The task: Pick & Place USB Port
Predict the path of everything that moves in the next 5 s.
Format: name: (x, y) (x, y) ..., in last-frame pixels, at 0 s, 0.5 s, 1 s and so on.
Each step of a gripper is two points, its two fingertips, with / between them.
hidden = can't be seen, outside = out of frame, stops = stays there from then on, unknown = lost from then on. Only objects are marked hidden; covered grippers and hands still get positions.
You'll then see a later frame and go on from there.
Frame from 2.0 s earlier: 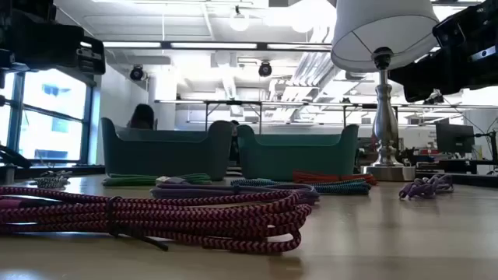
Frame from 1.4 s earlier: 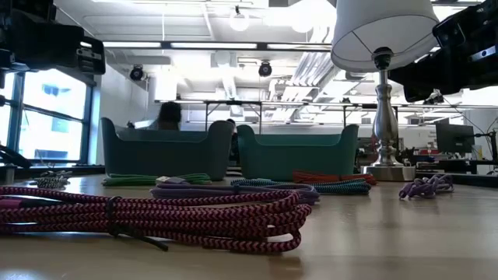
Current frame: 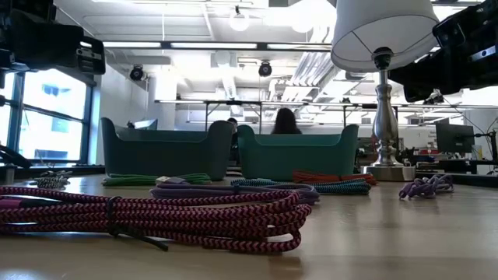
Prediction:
light purple coiled cable: (426, 187) (426, 187) (426, 187) (426, 187) (426, 187) (426, 187) (421, 185) (371, 149) (252, 41) (201, 24) (196, 24)
blue and black braided cable: (301, 187) (301, 187) (301, 187) (301, 187) (301, 187) (301, 187) (301, 187) (288, 185) stops
robot's left gripper: (77, 36)/(77, 36) (80, 37)/(80, 37) (107, 52)/(107, 52) (111, 61)/(111, 61) (120, 68)/(111, 67) (124, 61)/(108, 60) (124, 60)/(107, 58) (119, 11)/(104, 3) (133, 30)/(118, 21) (159, 12)/(138, 3) (192, 1)/outside
robot's right gripper: (390, 75)/(390, 75) (391, 71)/(391, 71) (388, 21)/(385, 24) (387, 20)/(372, 25) (416, 104)/(395, 105) (461, 169)/(432, 166) (445, 209)/(427, 205) (372, 161)/(371, 161) (232, 25)/(232, 24) (186, 14)/(186, 14) (182, 17)/(182, 17)

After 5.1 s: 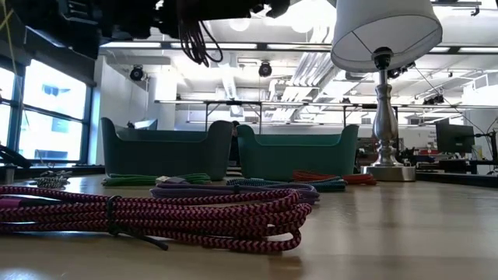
light purple coiled cable: (196, 24) (200, 31) (192, 34) (174, 41) (156, 48) hidden hidden hidden hidden hidden hidden
robot's left gripper: outside outside outside (201, 4)/(200, 4) (174, 62)/(174, 63) (168, 114)/(161, 117) (194, 79)/(184, 79) (153, 75)/(135, 63) (144, 62)/(118, 47) (155, 33)/(121, 18) (188, 10)/(173, 14)
robot's right gripper: (183, 21)/(183, 21) (188, 30)/(188, 30) (187, 30)/(187, 30) (195, 38)/(195, 37) (232, 60)/(234, 49) (234, 60)/(236, 48) (249, 70)/(247, 57) (321, 117)/(308, 112) (331, 174)/(317, 167) (333, 195)/(321, 187) (322, 191)/(320, 189)

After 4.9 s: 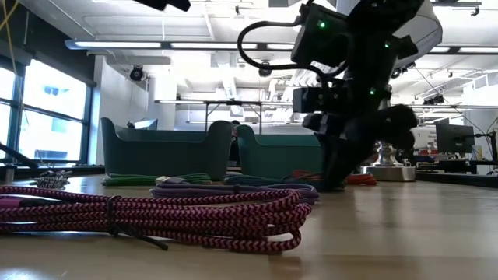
blue and black braided cable: (284, 184) (288, 157) (288, 60) hidden hidden hidden hidden hidden hidden hidden hidden
teal plastic basket: (297, 154) (297, 154) (297, 154) (297, 154) (297, 154) (297, 154) (297, 154) (297, 154) (297, 150) (294, 137) (288, 143)
gray plastic basket: (167, 151) (167, 151) (167, 151) (167, 151) (167, 151) (167, 151) (167, 151) (167, 151) (166, 151) (164, 151) (156, 151)
robot's left gripper: (188, 10)/(168, 9) (183, 19)/(171, 30) (177, 25)/(165, 39) (175, 28)/(162, 42) (172, 37)/(158, 52) (163, 51)/(149, 65) stops
robot's right gripper: (325, 195)/(324, 194) (327, 156)/(326, 154) (318, 70)/(317, 69) (318, 89)/(320, 87) (316, 88)/(316, 91) (359, 123)/(350, 122) (377, 172)/(368, 163) (360, 174)/(356, 167) (361, 179)/(358, 172) (365, 188)/(361, 182) (362, 185)/(362, 184)

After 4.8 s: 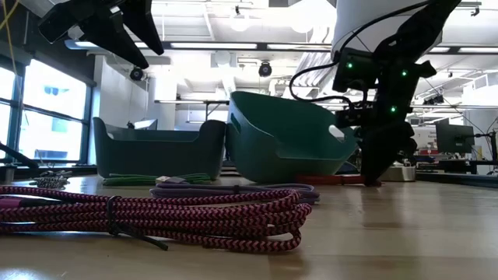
red-orange coiled cable: (338, 180) (340, 179) (340, 141) (329, 138) (302, 132) (278, 124) (278, 112) (285, 61) (293, 9) (285, 9) hidden
teal plastic basket: (292, 138) (283, 149) (281, 151) (281, 151) (281, 152) (279, 153) (275, 153) stops
gray plastic basket: (159, 151) (151, 151) (147, 151) stops
robot's left gripper: (161, 54)/(148, 66) (161, 54)/(148, 66) (161, 54)/(148, 66) (161, 54)/(147, 67) (160, 55)/(146, 68) (157, 58)/(142, 70) (157, 59)/(142, 70) (177, 46)/(168, 56) (206, 66)/(202, 69) outside outside
robot's right gripper: (364, 187)/(362, 183) (365, 185)/(365, 185) (367, 149)/(367, 149) (359, 145)/(359, 145) (314, 139)/(314, 139) (301, 131)/(301, 131) (296, 128)/(296, 128) (298, 86)/(298, 86) (309, 23)/(309, 23) (320, 28)/(320, 28) outside

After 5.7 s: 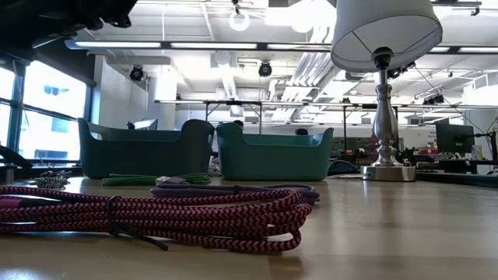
red-orange coiled cable: hidden hidden hidden (181, 8) (160, 40) (138, 72) hidden hidden hidden hidden hidden
robot's left gripper: outside outside outside outside (177, 5)/(176, 4) (138, 79)/(137, 80) (136, 103)/(129, 112) (113, 59)/(93, 57) (66, 73)/(41, 68) (71, 106)/(47, 104) (64, 123)/(41, 121)
robot's right gripper: outside outside outside (180, 1)/(180, 1) (187, 10)/(188, 11) (221, 27)/(222, 24) (223, 31)/(224, 28) (233, 38)/(229, 34) (236, 37)/(232, 35) (238, 33)/(234, 33) (249, 37)/(242, 36)

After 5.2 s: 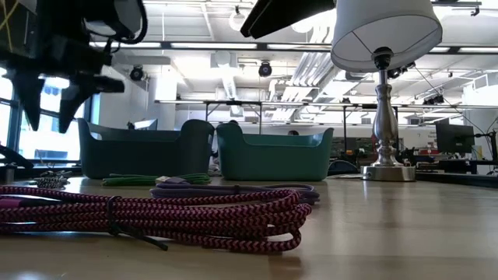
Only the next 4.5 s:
black and white braided cable: (51, 180) (51, 180) (50, 181) (49, 181) (74, 122) (106, 48) (154, 17) (198, 2) (205, 2) (207, 5)
robot's left gripper: (61, 131)/(36, 129) (41, 155)/(15, 154) (57, 155)/(33, 156) (61, 171)/(38, 173) (48, 187)/(45, 188) (102, 75)/(101, 75) outside outside outside outside
robot's right gripper: (251, 33)/(243, 33) (253, 30)/(244, 30) (253, 29)/(244, 30) (255, 27)/(245, 29) (255, 26)/(245, 29) (289, 43)/(275, 37) (277, 12)/(277, 5) outside outside outside

